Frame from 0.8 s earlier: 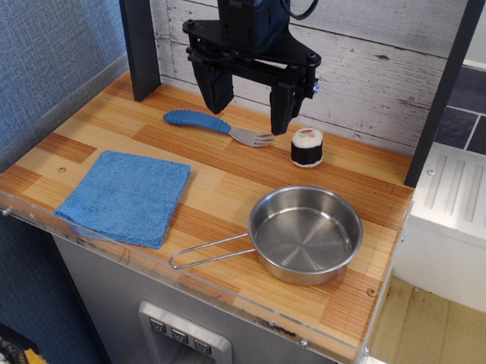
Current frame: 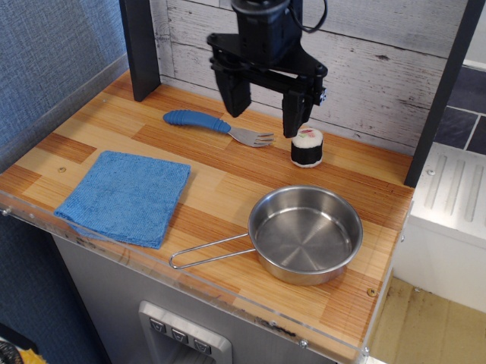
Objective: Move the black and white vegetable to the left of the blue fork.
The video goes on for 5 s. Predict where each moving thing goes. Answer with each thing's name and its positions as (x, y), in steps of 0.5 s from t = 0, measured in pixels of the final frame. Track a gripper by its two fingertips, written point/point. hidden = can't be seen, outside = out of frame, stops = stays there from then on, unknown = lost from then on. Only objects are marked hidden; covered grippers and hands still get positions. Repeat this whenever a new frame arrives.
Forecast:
black and white sushi roll: (307, 148) (307, 146) (308, 143) (307, 146) (294, 136) (262, 108) (231, 80) (176, 88) (121, 96) (101, 110) (103, 121)
black robot gripper: (237, 114)/(291, 135) (257, 127)/(304, 147) (276, 140)/(317, 159) (285, 147)/(317, 163) (277, 141)/(304, 154) (246, 116)/(274, 126) (214, 91)/(243, 99) (160, 98)/(190, 106) (106, 106)/(137, 113) (85, 119)/(115, 126) (87, 130)/(117, 136)

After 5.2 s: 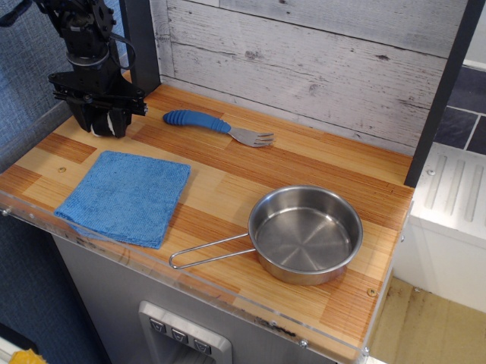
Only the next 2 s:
black and white sushi roll: (105, 121) (111, 119) (119, 112) stops
black robot gripper: (89, 130)/(118, 136) (85, 127)/(127, 136) (93, 126)/(137, 133) (105, 91)/(152, 99) (112, 70)/(162, 78)

